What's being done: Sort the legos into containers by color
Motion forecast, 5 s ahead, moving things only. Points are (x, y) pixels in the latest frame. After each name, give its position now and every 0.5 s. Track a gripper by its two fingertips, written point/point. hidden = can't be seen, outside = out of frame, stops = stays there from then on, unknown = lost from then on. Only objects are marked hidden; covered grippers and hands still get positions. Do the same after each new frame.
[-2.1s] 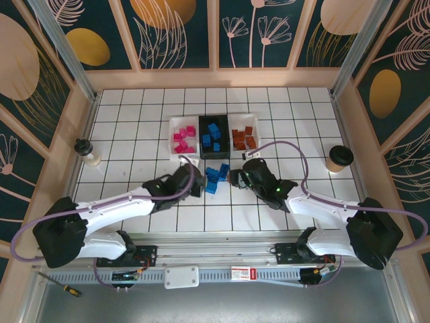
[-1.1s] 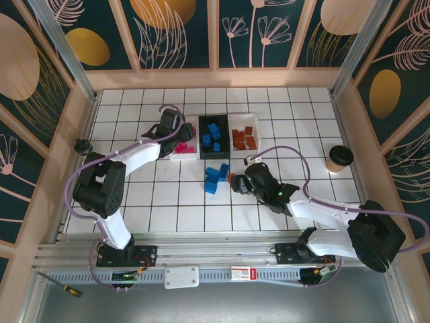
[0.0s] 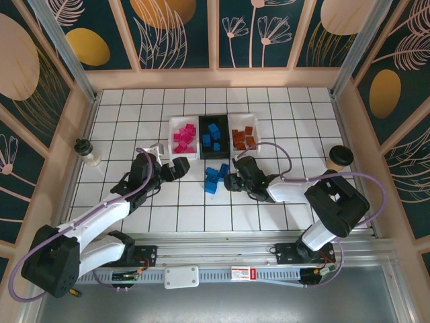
blue lego brick: (211, 188) (211, 188) (211, 188) (211, 188) hidden hidden hidden hidden (221, 140) stops
blue lego brick: (224, 172) (224, 172) (224, 172) (224, 172) (224, 172) (224, 172) (224, 172) (224, 172) (224, 172) (227, 175) (233, 180)
robot's left gripper: (169, 167)/(187, 161) (169, 171)/(187, 166) (181, 177)/(200, 176) (189, 180)/(208, 181) (203, 182)/(220, 187) (206, 187)/(215, 190) (203, 157)/(212, 159) (209, 132)/(218, 133) (203, 127)/(223, 127) (185, 150)/(206, 149) (179, 157)/(199, 155)
robot's right gripper: (228, 179)/(239, 177) (231, 177)/(236, 176) (239, 139)/(245, 139) (241, 124)/(251, 125) (239, 128)/(252, 129) (242, 134)/(256, 136) (239, 158)/(252, 158) (236, 171)/(248, 171) (231, 174)/(244, 174) (224, 169)/(234, 170) (238, 176)/(248, 178)

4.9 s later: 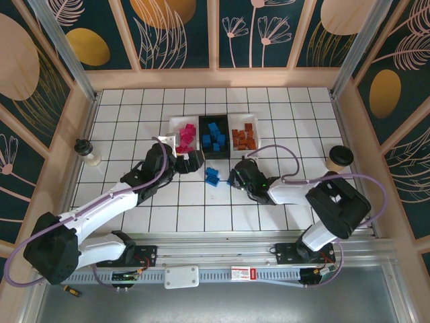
blue lego brick: (232, 180) (236, 182) hidden hidden hidden hidden (220, 135) stops
robot's left gripper: (179, 155)/(200, 153) (177, 159)/(198, 157) (176, 160)/(197, 159) (173, 168)/(194, 166) stops
robot's right gripper: (234, 175)/(243, 176) (233, 172)/(246, 175) (242, 174)/(248, 175) (221, 139)/(227, 138) (215, 127)/(224, 125) (216, 133)/(230, 130) (211, 167)/(225, 163) (210, 182)/(222, 177) (207, 184)/(218, 177) (210, 183)/(213, 181) (217, 190)/(221, 187)

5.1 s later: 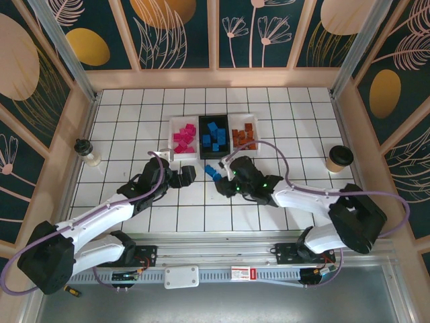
blue lego brick: (218, 178) hidden hidden (206, 139) (206, 139) (206, 139) hidden hidden hidden hidden hidden
robot's left gripper: (170, 170)/(192, 169) (170, 171)/(191, 169) (170, 171)/(191, 169) (191, 169)/(212, 172) (200, 170)/(218, 176) (204, 169)/(216, 173) (205, 157)/(215, 159) (213, 127)/(223, 128) (204, 121)/(226, 122) (146, 127)/(170, 121) (105, 145)/(128, 136)
robot's right gripper: (218, 184)/(222, 182) (207, 139)/(211, 138) (200, 132)/(210, 130) (215, 141)/(227, 139) (234, 152)/(247, 152) (238, 151)/(251, 151) (242, 151)/(255, 151) (245, 153)/(258, 154) (245, 153)/(261, 153) (252, 155)/(271, 157) (259, 150)/(283, 154)

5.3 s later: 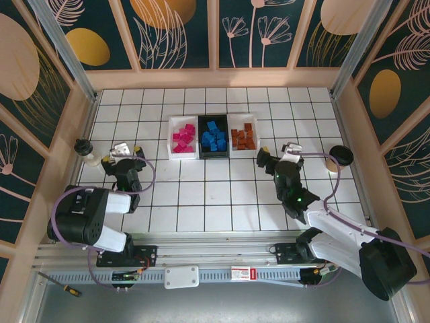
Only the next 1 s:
robot's right gripper: (266, 148)/(290, 154) (294, 147)/(318, 155) (295, 145)/(318, 150)

